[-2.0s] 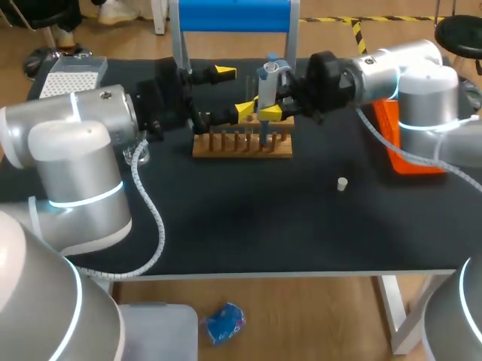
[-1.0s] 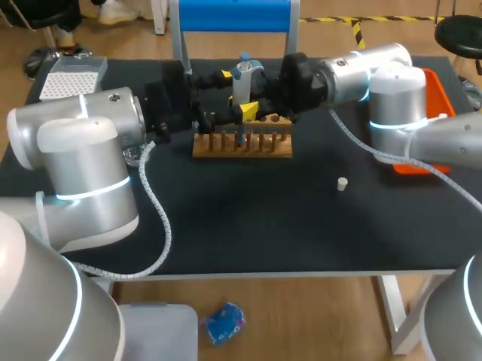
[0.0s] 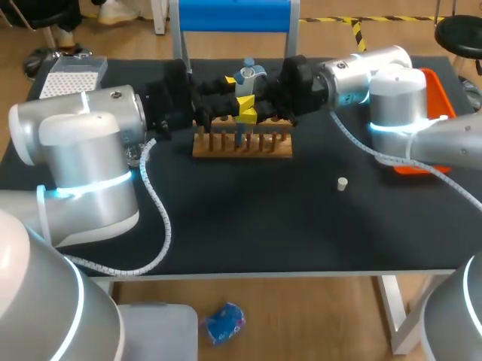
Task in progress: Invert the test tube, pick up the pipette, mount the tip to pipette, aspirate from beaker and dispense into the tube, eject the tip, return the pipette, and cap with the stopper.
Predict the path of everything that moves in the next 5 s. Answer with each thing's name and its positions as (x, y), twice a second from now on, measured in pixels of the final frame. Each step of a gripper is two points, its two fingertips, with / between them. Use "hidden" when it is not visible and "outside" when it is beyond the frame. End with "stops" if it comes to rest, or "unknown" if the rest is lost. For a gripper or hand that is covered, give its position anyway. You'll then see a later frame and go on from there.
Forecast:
white and blue pipette: (245, 97) (244, 97) (244, 97) (245, 98) (234, 89) (208, 66) (200, 48) (203, 43) (192, 37) (187, 30) (188, 24)
robot's left gripper: (247, 84)/(254, 97) (245, 85)/(251, 96) (246, 86)/(250, 94) (246, 87)/(251, 95) (237, 78)/(242, 85) (206, 52)/(213, 58) (196, 29)/(204, 33) (201, 26)/(210, 30) (188, 23)/(197, 26) (184, 12)/(193, 13) (184, 10)/(193, 11)
robot's right gripper: (232, 116)/(227, 108) (232, 117)/(227, 109) (232, 117)/(227, 109) (232, 118)/(227, 110) (243, 119)/(229, 95) (282, 108)/(269, 80) (313, 86)/(307, 60) (313, 88)/(307, 61) (296, 72)/(300, 51) (269, 52)/(281, 36) (247, 40)/(262, 26)

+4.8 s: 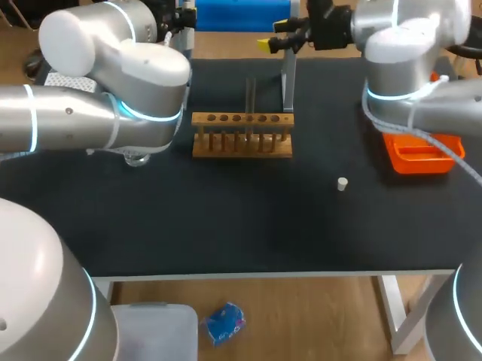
robot's left gripper: (185, 9)/(194, 11) (184, 8)/(193, 10) (185, 6)/(194, 8) (187, 7)/(197, 9) (187, 8)/(197, 9) (186, 6)/(195, 7) (185, 8)/(195, 9) (186, 13)/(196, 14) (187, 17)/(196, 19) (187, 20)/(197, 21) (183, 22)/(202, 25)
robot's right gripper: (256, 44)/(270, 28) (237, 37)/(252, 23) (232, 34)/(248, 19) stops

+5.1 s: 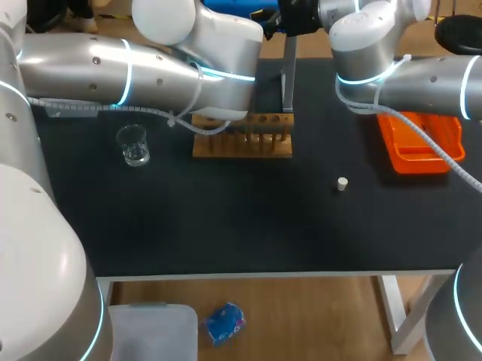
robot's left gripper: (183, 22)/(202, 24) (184, 28)/(202, 30) (185, 31)/(209, 36) (195, 42)/(219, 56) (198, 47)/(220, 73) (207, 51)/(222, 74) (226, 61)/(233, 83) (227, 62)/(237, 85) (235, 65)/(244, 87) stops
robot's right gripper: (232, 34)/(247, 19) (232, 34)/(247, 19) (232, 33)/(247, 19) (250, 43)/(259, 24) (272, 46)/(277, 25) (280, 53)/(285, 33) (308, 79)/(313, 56) (325, 101)/(329, 77) (337, 127)/(344, 104) (346, 140)/(353, 116) (348, 149)/(357, 124)

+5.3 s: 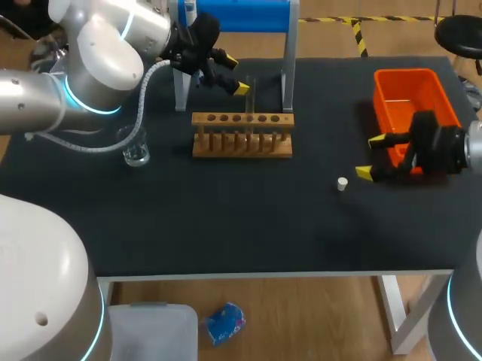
small white stopper: (342, 184) (342, 184) (342, 184) (342, 184) (342, 184) (342, 184) (342, 184) (342, 184) (340, 178) (338, 147) (324, 101)
robot's right gripper: (354, 169)/(366, 145) (353, 179)/(360, 167) (345, 183)/(351, 173) (338, 182)/(343, 173) (334, 183)/(339, 174) (334, 185)/(339, 176) (335, 186)/(340, 178) (336, 185)/(340, 180) (337, 181)/(339, 177) (333, 147)/(334, 144) (327, 96)/(327, 92)

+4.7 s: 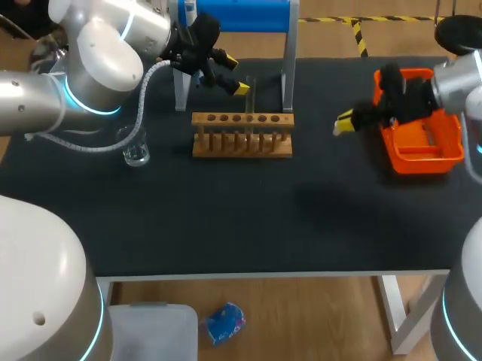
small white stopper: (337, 129) (316, 82) (281, 53) (270, 55) (262, 60) (256, 69) (253, 74) (253, 74) stops
robot's right gripper: (335, 127)/(336, 123) (313, 78)/(313, 75) (274, 50)/(275, 47) (261, 53)/(261, 50) (260, 55)/(260, 52) (251, 67)/(251, 64) (249, 71)/(249, 68) (249, 73)/(249, 70) (248, 69)/(248, 67) (248, 74)/(248, 71) (248, 76)/(248, 73)

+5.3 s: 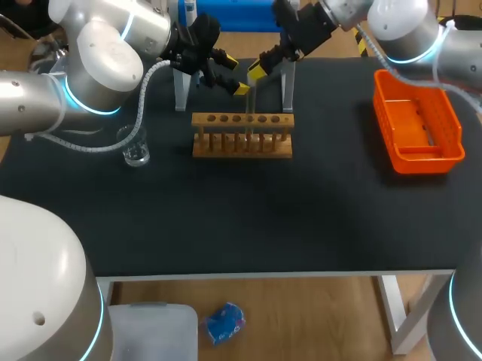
robot's right gripper: (248, 78)/(248, 75) (248, 78)/(248, 76) (248, 78)/(249, 76) (250, 84)/(251, 70) (252, 82)/(249, 62) (253, 75)/(252, 72) (251, 72)/(251, 72) (249, 71)/(249, 71) (248, 71)/(248, 71) (247, 71)/(247, 71) (243, 71)/(243, 71)

